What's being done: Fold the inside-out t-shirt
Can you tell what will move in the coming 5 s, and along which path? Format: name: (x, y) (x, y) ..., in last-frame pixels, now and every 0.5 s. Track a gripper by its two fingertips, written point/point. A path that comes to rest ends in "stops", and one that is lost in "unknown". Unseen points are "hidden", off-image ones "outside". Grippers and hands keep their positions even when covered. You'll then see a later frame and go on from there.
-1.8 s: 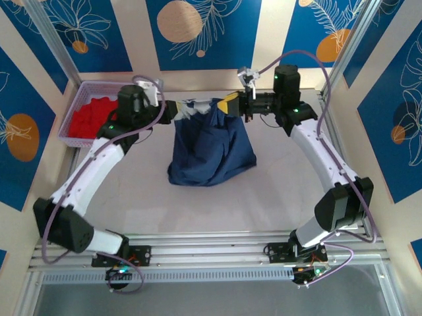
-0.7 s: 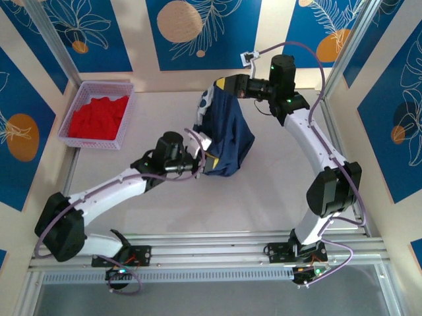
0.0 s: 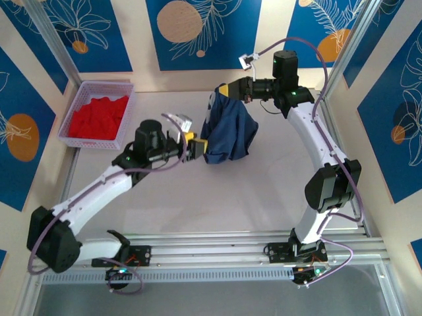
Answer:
navy blue t-shirt: (228, 126) (228, 130) (227, 133) (220, 137) (213, 141) (212, 145) (217, 145) (218, 147) (216, 156) (215, 165) (217, 166)
robot's left gripper: (197, 136)/(206, 143) (209, 122)/(216, 126) (214, 119)/(214, 119) (198, 104)/(198, 104) (194, 107)/(194, 107) (192, 110)/(196, 110) (177, 121)/(192, 127) (202, 138)/(212, 143) (194, 129)/(194, 129) (177, 140)/(183, 140) (214, 179)/(222, 184)
robot's right gripper: (220, 90)/(220, 90) (217, 94)/(217, 94) (218, 100)/(218, 100) (211, 89)/(215, 87) (202, 125)/(211, 116) (205, 121)/(206, 121) (226, 116)/(226, 116) (230, 118)/(230, 118) (223, 143)/(223, 142) (234, 184)/(234, 184) (241, 176)/(241, 176)

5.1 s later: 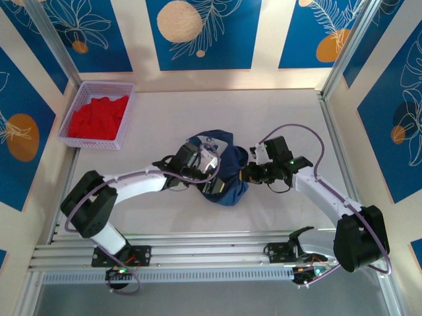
navy blue t-shirt: (218, 166) (218, 163) (220, 155) (221, 136) (212, 143) (203, 146) (201, 147) (203, 147) (214, 155) (224, 162) (224, 163)
robot's left gripper: (215, 181)/(223, 186) (220, 188)/(224, 190) (204, 137)/(204, 137) (208, 109)/(208, 109) (187, 111)/(187, 111) (173, 111)/(173, 111) (172, 111)/(172, 111) (147, 86)/(147, 86) (138, 84)/(138, 84) (179, 178)/(179, 178) (171, 188)/(171, 188)
robot's right gripper: (241, 176)/(241, 176) (242, 176)/(242, 176) (242, 138)/(242, 138) (244, 91)/(244, 91) (233, 108)/(237, 107) (231, 137)/(242, 137) (216, 151)/(223, 151) (252, 99)/(253, 99) (272, 81)/(273, 81) (247, 180)/(255, 180) (208, 164)/(218, 160)

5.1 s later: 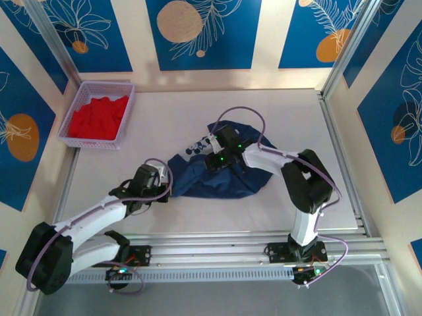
robot's left gripper: (168, 189)/(168, 189) (163, 180)/(176, 181) (189, 184)/(201, 190) (202, 185)/(202, 185) (186, 197)/(192, 199) (187, 180)/(200, 185) (205, 168)/(205, 168) (202, 159)/(202, 159) (201, 160)/(201, 160) (179, 149)/(190, 153) (196, 170)/(201, 176)
robot's right gripper: (208, 163)/(214, 161) (203, 184)/(204, 184) (212, 175)/(218, 174) (211, 181)/(219, 180) (215, 172)/(215, 172) (214, 176)/(215, 176) (222, 169)/(222, 169) (221, 167)/(229, 160) (215, 165)/(216, 164) (215, 160)/(215, 160) (214, 159)/(214, 159)

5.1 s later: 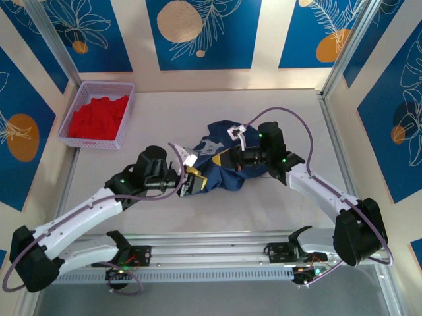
robot's left gripper: (201, 175)/(206, 180) (211, 178)/(213, 180) (216, 183)/(220, 194) (193, 165)/(204, 172) (205, 162)/(205, 162) (206, 158)/(206, 158) (204, 157)/(204, 157) (192, 156)/(195, 156) (179, 162)/(187, 164) (196, 176)/(203, 179) (203, 168)/(203, 168)
robot's right gripper: (214, 158)/(214, 158) (215, 156)/(215, 156) (217, 151)/(217, 151) (217, 151)/(218, 151) (222, 150)/(224, 149) (219, 167)/(232, 161) (213, 176)/(216, 174) (214, 171)/(214, 171) stops

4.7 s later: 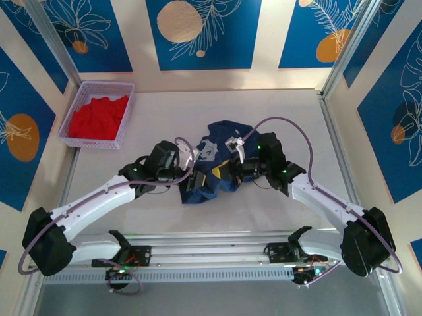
robot's left gripper: (198, 176)/(204, 178) (197, 159)/(197, 159) (192, 156)/(192, 156) (193, 156)/(193, 156) (193, 156)/(193, 156) (193, 157)/(193, 157) (181, 152)/(181, 152) (181, 153)/(181, 153) (176, 151)/(176, 151) (176, 156)/(183, 157) (182, 165)/(190, 167)
robot's right gripper: (213, 170)/(214, 170) (218, 164)/(218, 164) (224, 152)/(229, 150) (213, 170)/(215, 167) (201, 176)/(205, 172) (204, 165)/(208, 162) (211, 159)/(211, 158) (198, 171)/(205, 163) (203, 162)/(204, 161) (206, 160)/(206, 160) (206, 159)/(206, 159)

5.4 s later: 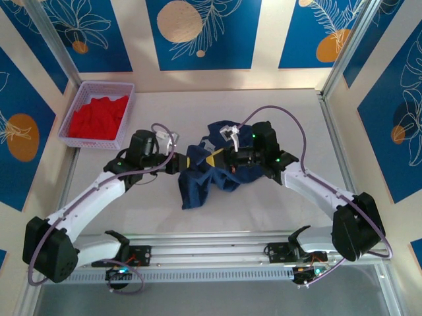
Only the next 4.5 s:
robot's left gripper: (187, 161)/(190, 161) (188, 160)/(188, 160) (189, 151)/(189, 151) (190, 151)/(190, 151) (191, 152)/(191, 152) (187, 153)/(187, 153) (185, 153)/(185, 153) (188, 155)/(188, 155) stops
robot's right gripper: (207, 159)/(208, 159) (210, 160)/(210, 159) (217, 157)/(222, 155) (204, 168)/(208, 163) (197, 160)/(199, 158) (201, 157)/(201, 157) (194, 184)/(194, 183) (200, 175)/(203, 169) (196, 167)/(203, 161) (194, 164)/(202, 156)

